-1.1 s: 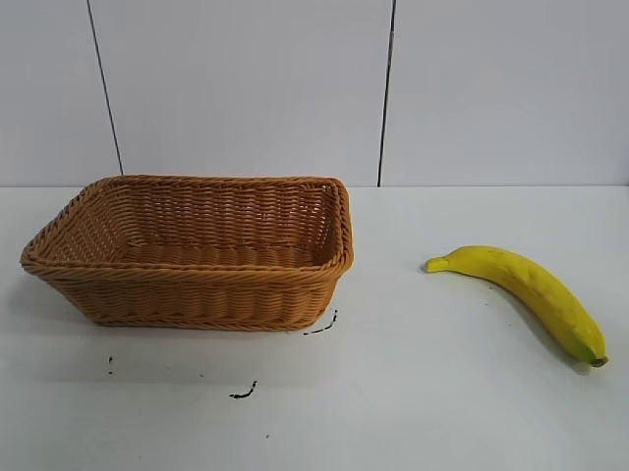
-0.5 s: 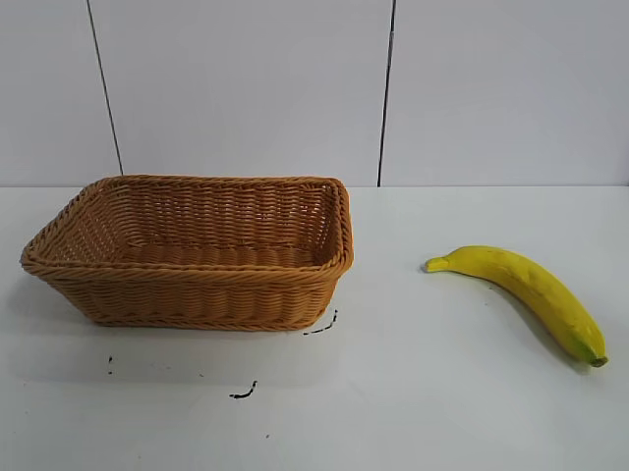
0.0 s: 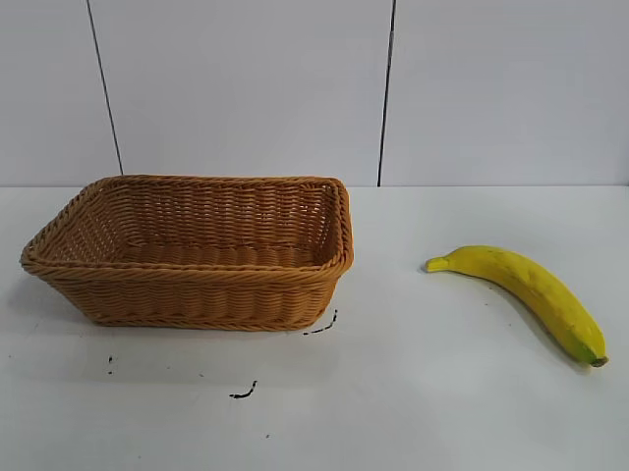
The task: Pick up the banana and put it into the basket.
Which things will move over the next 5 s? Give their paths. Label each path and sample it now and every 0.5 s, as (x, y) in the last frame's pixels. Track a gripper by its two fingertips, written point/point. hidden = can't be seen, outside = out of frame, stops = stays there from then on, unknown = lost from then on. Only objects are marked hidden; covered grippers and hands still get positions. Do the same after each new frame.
yellow banana: (531, 292) (531, 292) (531, 292) (531, 292) (518, 256) (495, 192) (473, 128) (376, 107) (212, 125) (199, 191) (197, 220)
black robot gripper: outside (584, 169)/(627, 159) (530, 243)/(598, 233) (502, 293)/(576, 283) (488, 272)/(555, 260) (474, 207)/(531, 194) (460, 143)/(506, 128) (372, 124)/(410, 105) (216, 148)/(247, 121) (202, 210)/(227, 186) (205, 241)/(229, 216)

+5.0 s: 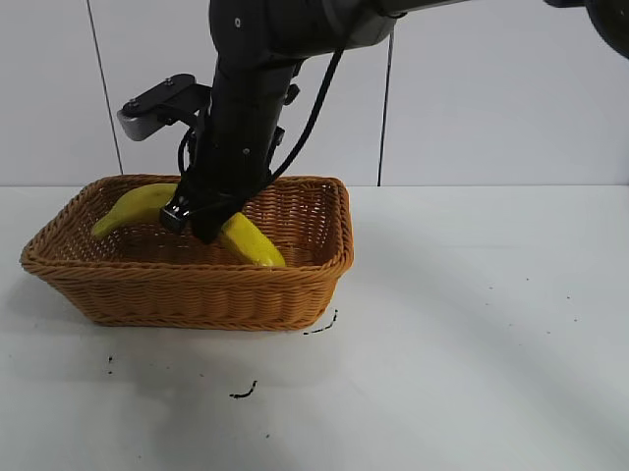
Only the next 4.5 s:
yellow banana: (197, 222) (197, 260) stops
black robot gripper: (205, 243)/(229, 218) (188, 209)/(254, 163) (282, 115)/(367, 97) (459, 96)/(544, 94) (538, 118)/(627, 118) outside outside outside outside outside

